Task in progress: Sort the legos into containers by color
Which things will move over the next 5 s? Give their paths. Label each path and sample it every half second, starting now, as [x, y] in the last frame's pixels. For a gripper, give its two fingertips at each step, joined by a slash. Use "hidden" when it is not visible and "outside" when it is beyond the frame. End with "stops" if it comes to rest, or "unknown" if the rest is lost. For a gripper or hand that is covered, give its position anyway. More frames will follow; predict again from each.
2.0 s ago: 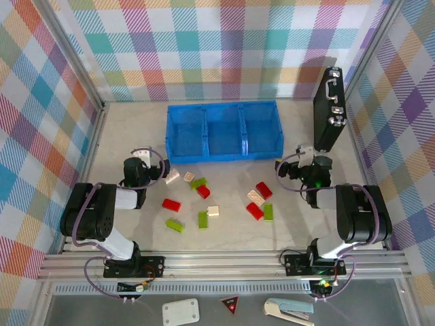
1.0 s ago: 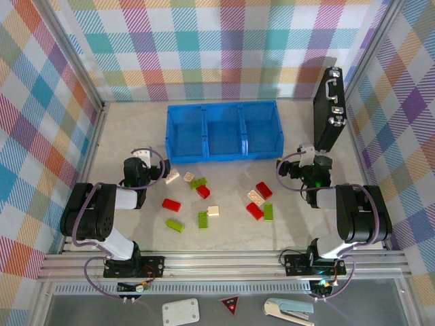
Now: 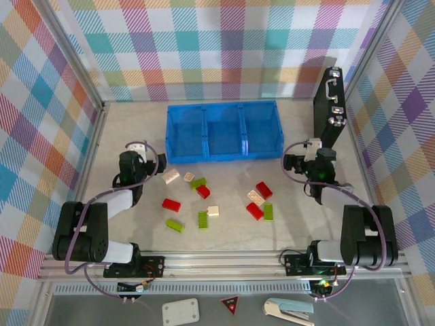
red lego brick: [264, 190] [264, 190] [264, 190] [264, 190] [264, 190] [264, 190] [264, 190] [264, 190] [266, 188] [268, 179] [265, 162]
robot's left gripper: [138, 156]/[160, 155] [130, 148]/[153, 143] [128, 155]/[153, 152] [129, 162]/[154, 162] [125, 160]/[151, 160] stops
robot's right gripper: [287, 154]/[309, 154] [281, 163]/[300, 165] [271, 176]/[290, 182] [271, 182]/[289, 196] [263, 180]/[280, 196] [258, 181]/[274, 198] [257, 183]/[271, 199] [258, 185]/[270, 198] [261, 183]/[272, 194] [261, 180]/[276, 183] [258, 164]/[274, 163]

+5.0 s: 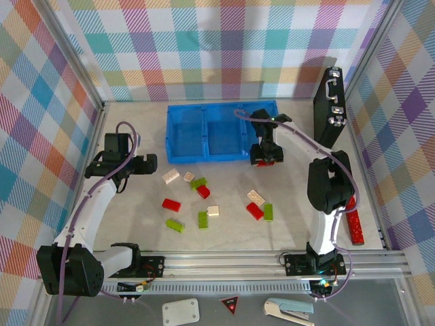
red lego brick: [265, 162] [264, 145] [263, 146] [262, 148] stops
robot's left gripper: [125, 161]/[151, 161] [125, 161]/[151, 161] [125, 161]/[151, 161] [125, 161]/[151, 161] [127, 163]/[153, 162] [138, 165]/[162, 164] [159, 175]/[181, 174] [177, 182]/[197, 176] [186, 184]/[205, 178] [189, 187]/[206, 181] [192, 186]/[205, 182]
robot's right gripper: [258, 163]/[273, 162] [256, 146]/[271, 146] [254, 152]/[269, 151] [254, 154]/[270, 153] [255, 147]/[272, 147] [262, 160]/[280, 160] [267, 172]/[285, 173] stops

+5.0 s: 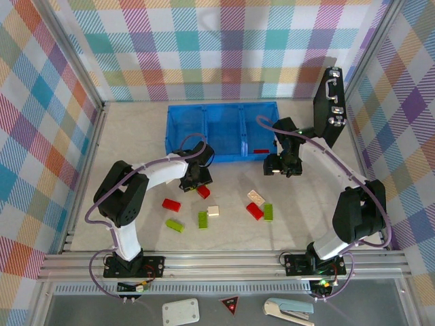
green lego brick: [197, 184] [206, 171] [214, 159] [223, 150] [226, 148] [226, 150] stops
robot's left gripper: [192, 186]/[205, 182] [196, 179]/[209, 175] [207, 163]/[220, 159] [215, 151]/[229, 149] [220, 146]/[234, 146] [218, 151]/[232, 152] [217, 151]/[232, 152] [216, 152]/[232, 152] [207, 153]/[224, 153] [179, 163]/[196, 161] [161, 178]/[179, 172]
robot's right gripper: [269, 173]/[287, 173] [270, 174]/[288, 174] [276, 180]/[294, 179] [281, 183]/[299, 182] [285, 183]/[304, 182] [286, 183]/[306, 183] [287, 184]/[306, 183] [285, 183]/[304, 183] [278, 185]/[297, 185] [270, 184]/[288, 184] [266, 181]/[284, 180]

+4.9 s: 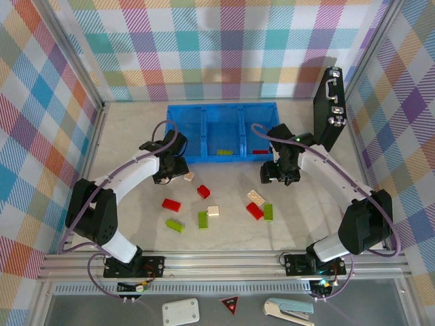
cream lego brick: [171, 176] [171, 176] [171, 176] [171, 176] hidden hidden hidden hidden hidden [185, 149] [186, 150]
robot's left gripper: [162, 176]/[180, 170] [161, 180]/[180, 171] [161, 182]/[179, 173] [162, 181]/[179, 173] [163, 180]/[177, 173] [162, 176]/[175, 170] [162, 170]/[177, 166] [168, 153]/[182, 153] [176, 147]/[191, 147] [180, 149]/[194, 150] [179, 153]/[194, 154]

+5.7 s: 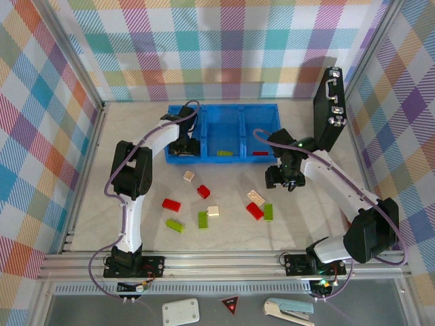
red lego brick: [255, 211] [255, 211] [255, 211] [255, 211] [255, 211] [254, 212] [251, 213] [251, 213] [249, 215] [247, 214] [244, 204]
robot's left gripper: [178, 153]/[194, 154] [175, 143]/[192, 144] [163, 145]/[181, 146] [146, 155]/[166, 158] stops
robot's right gripper: [272, 185]/[291, 184] [269, 186]/[288, 184] [265, 195]/[283, 194] [261, 207]/[277, 206] [248, 213]/[263, 210] [246, 216]/[260, 212] [246, 217]/[258, 213] [244, 215]/[256, 211] [241, 211]/[251, 207] [241, 210]/[249, 207] [236, 199]/[243, 196]

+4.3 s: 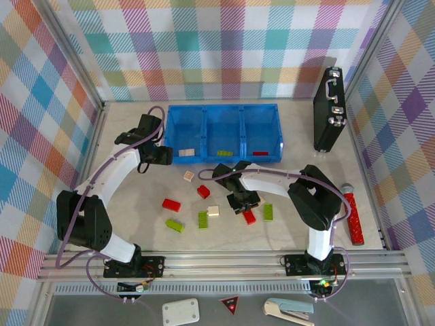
red lego brick: [248, 216] [245, 211] [245, 185] [254, 158] [256, 149] [254, 145] [252, 141] stops
robot's left gripper: [148, 156]/[166, 157] [148, 156]/[166, 158] [148, 156]/[165, 158] [147, 156]/[165, 158] [150, 157]/[167, 159] [150, 156]/[168, 158] [151, 156]/[168, 159] [152, 158]/[169, 160] [156, 159]/[173, 161] [172, 168]/[188, 170] [179, 173]/[193, 176]
robot's right gripper: [241, 211]/[250, 207] [238, 206]/[246, 203] [237, 180]/[246, 177] [251, 150]/[259, 149] [251, 133]/[259, 133] [249, 133]/[256, 133] [248, 135]/[257, 136] [251, 129]/[261, 131] [254, 153]/[265, 154] [254, 168]/[265, 168] [258, 173]/[268, 173]

